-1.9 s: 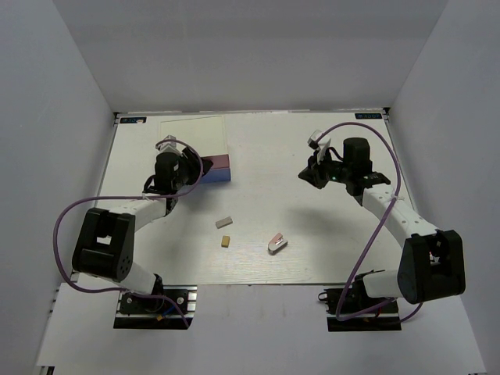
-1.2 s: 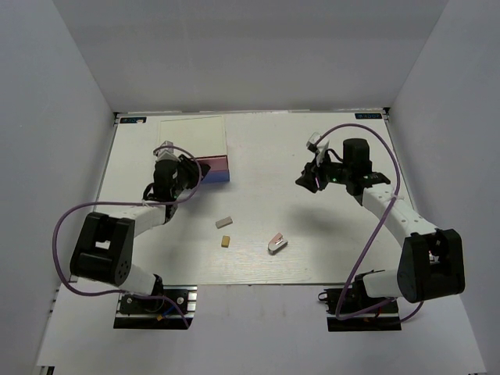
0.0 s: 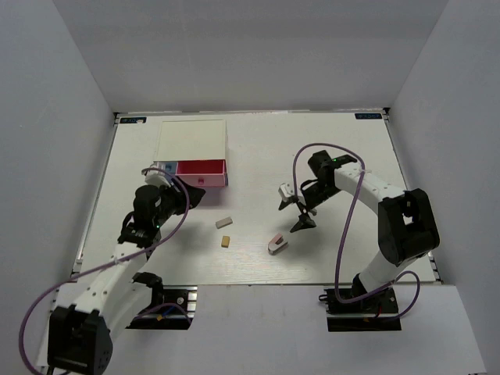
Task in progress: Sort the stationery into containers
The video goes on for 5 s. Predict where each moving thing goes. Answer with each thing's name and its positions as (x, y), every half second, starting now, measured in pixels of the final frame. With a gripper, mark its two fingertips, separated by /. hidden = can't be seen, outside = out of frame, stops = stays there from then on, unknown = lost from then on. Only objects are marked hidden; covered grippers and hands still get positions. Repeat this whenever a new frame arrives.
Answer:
pink and white stapler: (277, 244) (277, 244) (277, 244) (277, 244) (244, 183) (217, 157) (206, 165) (203, 169) (203, 171) (203, 172) hidden
robot's left gripper: (193, 194)/(203, 190) (187, 220)/(197, 214) (186, 222)/(195, 216) (185, 222)/(195, 216) (186, 225)/(195, 219) (186, 224)/(195, 218) (186, 225)/(195, 218) (186, 224)/(195, 218) (186, 224)/(195, 218) (191, 220)/(193, 218) (194, 213)/(196, 211)
robot's right gripper: (290, 231)/(279, 210) (283, 246)/(270, 228) (286, 252)/(275, 237) (284, 248)/(279, 241) (252, 179)/(251, 169) (218, 159)/(218, 150) (210, 167)/(209, 157) (211, 170)/(210, 158) (212, 173)/(209, 155) (206, 163)/(206, 153) (208, 181)/(208, 181)

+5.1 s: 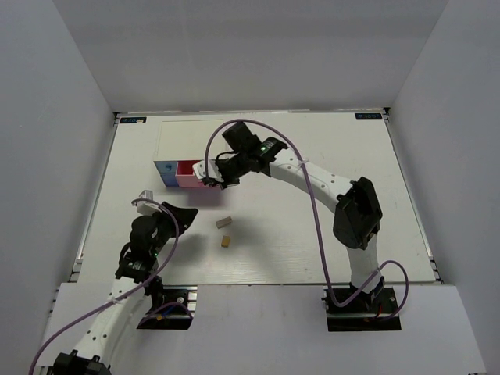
pink drawer: (202, 173) (202, 171) (202, 163) (201, 162) (201, 162) (201, 162) (201, 162) (201, 162) (201, 162) (200, 164) (200, 166)
wide blue drawer: (195, 176) (195, 176) (195, 176) (194, 175) (194, 175) (194, 175) (194, 175) (194, 175) (193, 177) (192, 184) (191, 188)
robot's left gripper: (191, 213)/(196, 210) (189, 219)/(196, 213) (188, 219)/(196, 214) (189, 220)/(196, 214) (185, 219)/(196, 209) (189, 212)/(194, 204) (190, 195)/(193, 186) (193, 183)/(194, 177) (194, 180)/(194, 177) (191, 197)/(191, 194) (194, 205)/(196, 194)
robot's right gripper: (210, 186)/(210, 186) (204, 176)/(204, 176) (203, 171)/(203, 171) (206, 168)/(206, 168) (205, 177)/(205, 174) (237, 192)/(237, 190) (259, 191)/(260, 187) (263, 187)/(264, 184) (263, 188)/(265, 184) (262, 193)/(264, 186) (256, 210)/(254, 192)

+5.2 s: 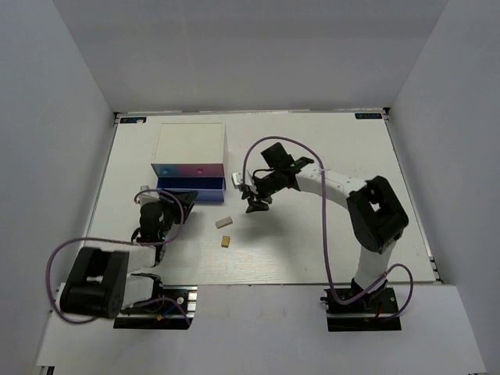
grey eraser: (224, 223) (224, 223) (224, 224) (217, 206) hidden hidden hidden hidden hidden hidden hidden
robot's left gripper: (193, 202)/(197, 192) (184, 222)/(191, 214) (186, 229)/(196, 222) (191, 222)/(202, 217) (192, 218)/(204, 213) (198, 222)/(211, 218) (208, 219)/(223, 216) (222, 234)/(239, 233) (227, 239)/(233, 240) (232, 202)/(237, 201) (213, 179)/(217, 176)
robot's right gripper: (245, 212)/(241, 199) (232, 229)/(227, 216) (225, 224)/(223, 221) (223, 211)/(221, 207) (205, 179)/(205, 175) (209, 186)/(209, 177) (231, 164)/(231, 164) (289, 159)/(292, 157) (296, 160)/(299, 158) (287, 176)/(297, 168) (289, 176)/(293, 172)

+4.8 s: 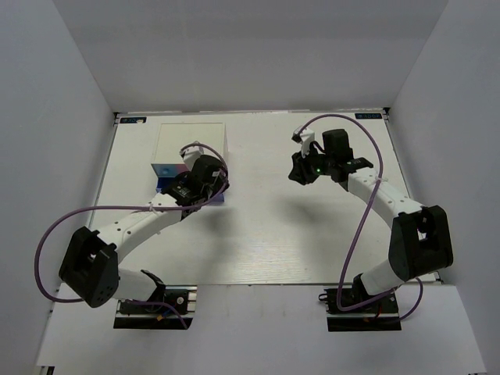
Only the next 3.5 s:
robot's left gripper: (221, 182)/(225, 180) (207, 180)/(211, 176) (205, 182)/(212, 175) (203, 197)/(203, 197) (196, 200)/(198, 198) (196, 190)/(197, 186) stops

